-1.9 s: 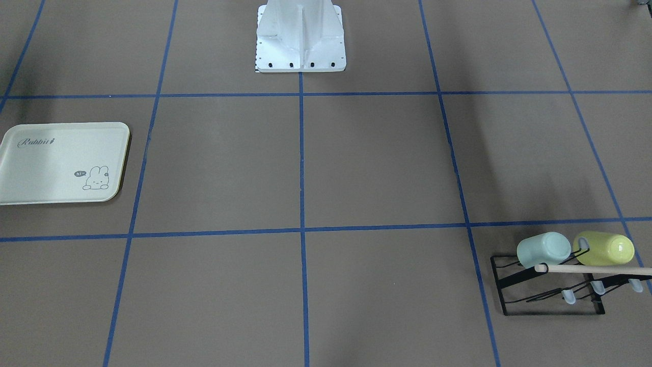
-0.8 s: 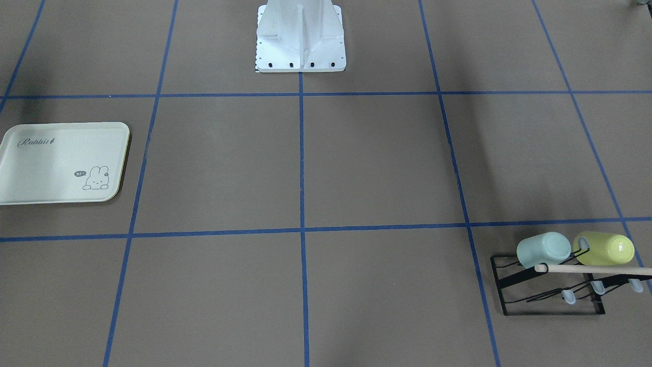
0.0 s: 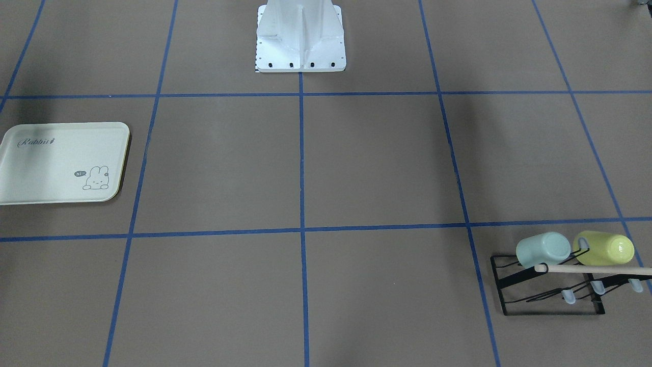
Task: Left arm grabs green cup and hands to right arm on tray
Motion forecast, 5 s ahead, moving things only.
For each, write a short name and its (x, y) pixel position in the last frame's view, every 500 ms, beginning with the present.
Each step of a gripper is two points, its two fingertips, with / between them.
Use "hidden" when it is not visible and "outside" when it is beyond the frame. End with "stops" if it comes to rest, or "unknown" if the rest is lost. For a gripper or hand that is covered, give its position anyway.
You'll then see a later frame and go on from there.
robot's left gripper: outside outside (630, 180)/(590, 162) (600, 209)/(558, 197) (589, 245)/(546, 235) (575, 260)/(532, 248) (573, 261)/(529, 245) (571, 259)/(528, 244) (561, 256)/(520, 241) stops

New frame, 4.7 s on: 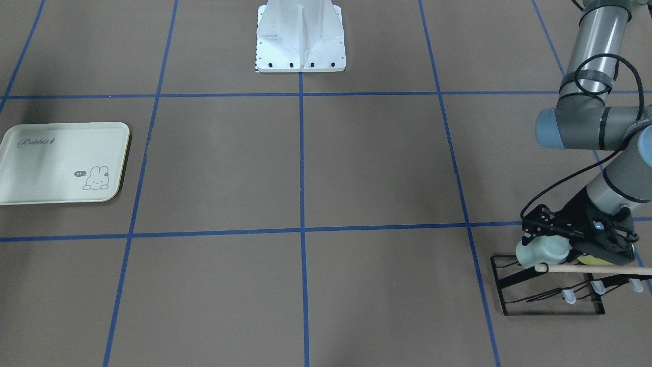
pale green cup: (543, 251) (545, 251) (546, 246) (542, 226) (539, 206) (523, 184) (473, 160) (423, 135) (385, 107) (359, 76) (335, 49)
robot's left gripper: (562, 258)/(522, 242) (559, 258)/(524, 244) (565, 260)/(534, 248) (579, 240)/(545, 228) (573, 201)/(538, 190) (537, 192)/(505, 182) (478, 174)/(452, 162) (433, 147)/(413, 130) (383, 110)/(372, 86) (358, 82)/(351, 54) (337, 66)/(330, 39)
robot's right gripper: outside outside outside outside outside (10, 191)/outside (57, 183)/(21, 199) (94, 150)/(73, 176) (149, 98)/(139, 137) (207, 43)/(210, 89) (236, 7)/(246, 58)

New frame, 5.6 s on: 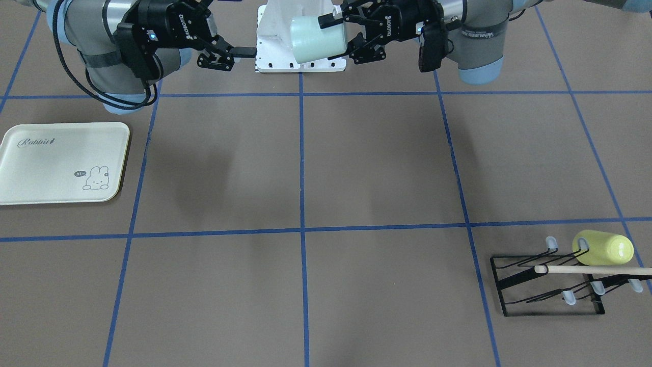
pale green cup: (319, 38) (312, 36) (306, 34) (301, 32) (300, 32) (298, 31) (295, 34) (292, 39) (257, 86) (194, 167) (128, 184)
robot's left gripper: (314, 51)/(307, 23) (311, 53)/(303, 24) (307, 52)/(299, 23) (306, 54)/(298, 26) (304, 51)/(295, 22) (302, 49)/(294, 19) (305, 55)/(292, 14) (320, 68)/(303, 27) (325, 73)/(309, 33) (337, 89)/(319, 55) (352, 122)/(326, 98)
robot's right gripper: outside/(262, 51) outside/(269, 46) outside/(275, 44) outside/(280, 43) (276, 3)/(284, 39) (281, 12)/(285, 33) (282, 25)/(283, 28) (274, 38)/(275, 41) (258, 103)/(257, 106) (197, 168)/(196, 169) (134, 198)/(132, 198)

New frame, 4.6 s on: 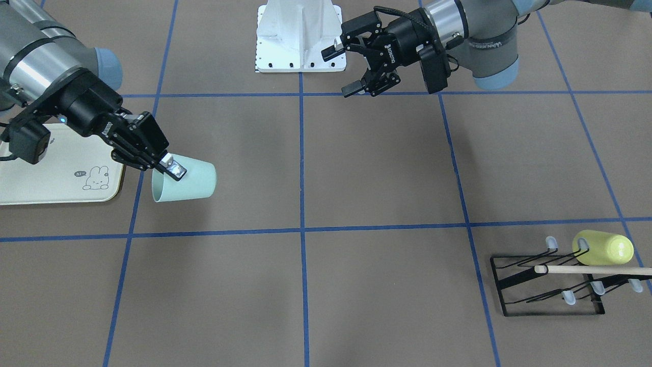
pale green cup: (184, 179) (117, 185) (50, 191) (19, 185) (10, 173) (24, 169) (40, 165) (52, 160) (45, 153) (49, 152) (55, 153)
robot's left gripper: (338, 93)/(320, 60) (356, 128)/(328, 105) (390, 150)/(355, 133) (447, 146)/(409, 132) (552, 142)/(510, 127) outside/(625, 110) outside outside stops
robot's right gripper: (185, 175)/(184, 177) (126, 197)/(124, 197) (61, 197)/(58, 197) (25, 183)/(22, 183) (21, 171)/(19, 171) (41, 169)/(38, 169) (50, 167)/(48, 167) (67, 163)/(65, 163) (61, 154)/(59, 154) (74, 154)/(59, 153) (81, 146)/(42, 146)

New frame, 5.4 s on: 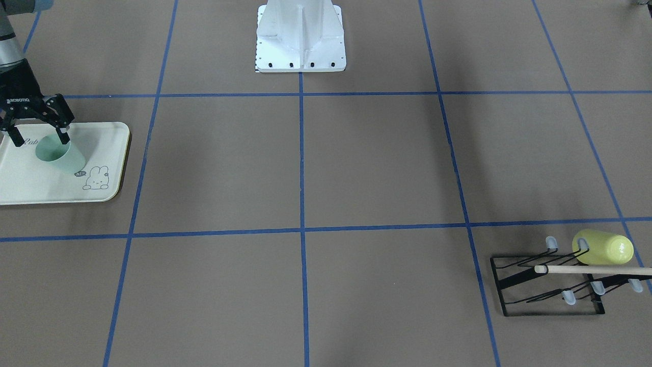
robot's right gripper: (52, 143)/(9, 146) outside outside outside outside outside outside stops

